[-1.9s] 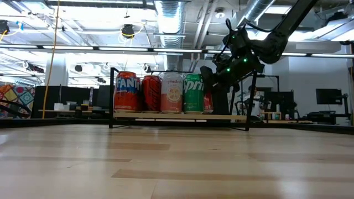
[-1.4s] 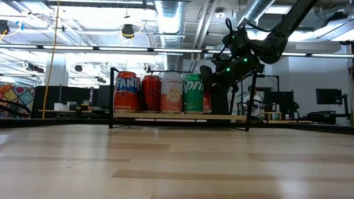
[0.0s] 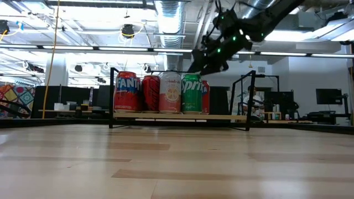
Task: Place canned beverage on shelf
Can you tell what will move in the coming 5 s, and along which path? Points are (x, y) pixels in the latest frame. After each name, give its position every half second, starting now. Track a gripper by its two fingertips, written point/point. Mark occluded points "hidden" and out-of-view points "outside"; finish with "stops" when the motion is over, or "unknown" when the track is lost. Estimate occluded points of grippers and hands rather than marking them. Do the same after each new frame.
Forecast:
robot's right gripper: (188, 72)/(198, 74) (213, 63)/(215, 63) (205, 82)/(205, 82) (201, 79)/(201, 79) (203, 77)/(203, 77) (202, 83)/(202, 83) (199, 81)/(199, 81) (207, 83)/(207, 83) (208, 79)/(208, 79) (204, 88)/(204, 88) (201, 80)/(201, 80)

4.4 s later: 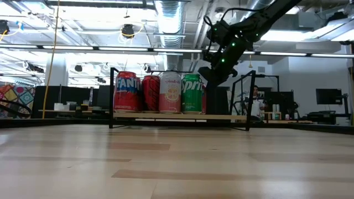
robot's right gripper: (206, 89)/(206, 89) (201, 85)/(201, 85) (200, 44)/(200, 44) outside outside outside outside outside outside/(46, 49) (62, 61)/(85, 75) (62, 62)/(85, 75)

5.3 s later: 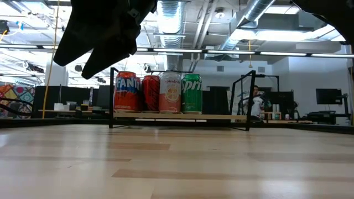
silver Diet Coke can: hidden hidden hidden (48, 48) (158, 46) (188, 36) (212, 35) (221, 71) (220, 79) (216, 88) (214, 92)
robot's left gripper: outside outside outside (71, 13)/outside (169, 25)/(162, 18) (185, 17)/(184, 10) (209, 16)/(210, 14) (223, 50)/(224, 51) (222, 59)/(222, 59) (217, 70)/(217, 70) (218, 73)/(217, 71)
robot's right gripper: (61, 62)/(85, 75) (61, 61)/(85, 75) outside outside outside outside outside outside outside outside outside

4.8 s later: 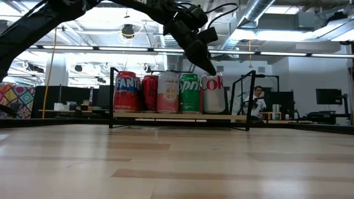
robot's left gripper: (216, 74)/(216, 73) (218, 72)/(217, 70) (217, 51)/(216, 47) outside outside outside outside outside stops
robot's right gripper: outside outside outside outside (212, 34)/(216, 33) (189, 50)/(196, 49) (187, 69)/(187, 69) (183, 71)/(183, 71) (182, 78)/(182, 78) (178, 80)/(178, 80) (204, 57)/(204, 57)

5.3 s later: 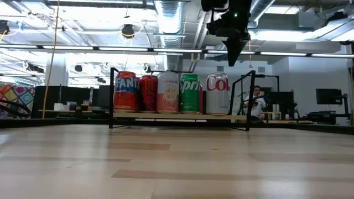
silver Diet Coke can: (217, 93) (217, 93) (216, 94) (214, 94) (213, 95) (213, 95) (213, 95) (213, 95) (213, 95) (212, 95) (209, 95)
robot's right gripper: (230, 65)/(230, 65) (229, 72)/(229, 72) (217, 74)/(217, 74) (217, 63)/(217, 63) (224, 68)/(224, 68) (224, 72)/(224, 72) (217, 71)/(217, 71) (233, 75)/(233, 75) (223, 76)/(223, 76) (228, 78)/(228, 78) (216, 76)/(216, 76)

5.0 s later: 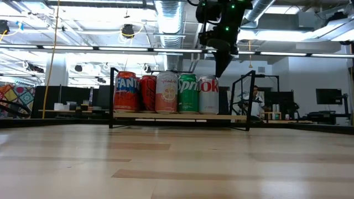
robot's right gripper: (216, 76)/(216, 76) (216, 64)/(216, 64) (162, 24)/(165, 28) (119, 35)/(131, 36) (121, 71)/(132, 69) (119, 69)/(130, 70) (117, 77)/(128, 77) (124, 79)/(128, 79) (122, 65)/(124, 66) (121, 64)/(132, 63) (122, 66)/(133, 67)

